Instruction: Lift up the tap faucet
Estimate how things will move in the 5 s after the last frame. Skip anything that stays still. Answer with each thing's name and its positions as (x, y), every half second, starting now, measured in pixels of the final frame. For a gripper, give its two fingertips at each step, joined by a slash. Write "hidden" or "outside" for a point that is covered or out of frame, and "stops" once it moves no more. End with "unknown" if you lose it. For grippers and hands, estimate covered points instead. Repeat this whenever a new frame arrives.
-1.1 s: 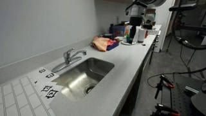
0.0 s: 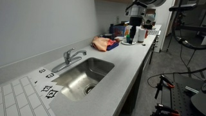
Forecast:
gripper: (131, 42)/(130, 44) (130, 42)/(129, 44) (121, 41)/(120, 44) (109, 41)/(108, 44) (99, 41)/(97, 45) (91, 41)/(89, 45) (88, 40)/(85, 44) (88, 40)/(85, 45) (84, 47)/(81, 52) (79, 45)/(76, 52) (76, 44)/(72, 51)

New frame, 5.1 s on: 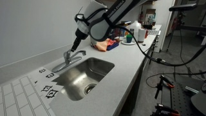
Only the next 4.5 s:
gripper: (75, 44)/(72, 51) (76, 35)/(72, 42) (76, 30)/(72, 37) (72, 29)/(68, 37) (73, 31)/(68, 36) (83, 38)/(79, 43) (91, 40)/(89, 45) (96, 37)/(95, 43) (98, 36)/(97, 42) (98, 36)/(97, 42)

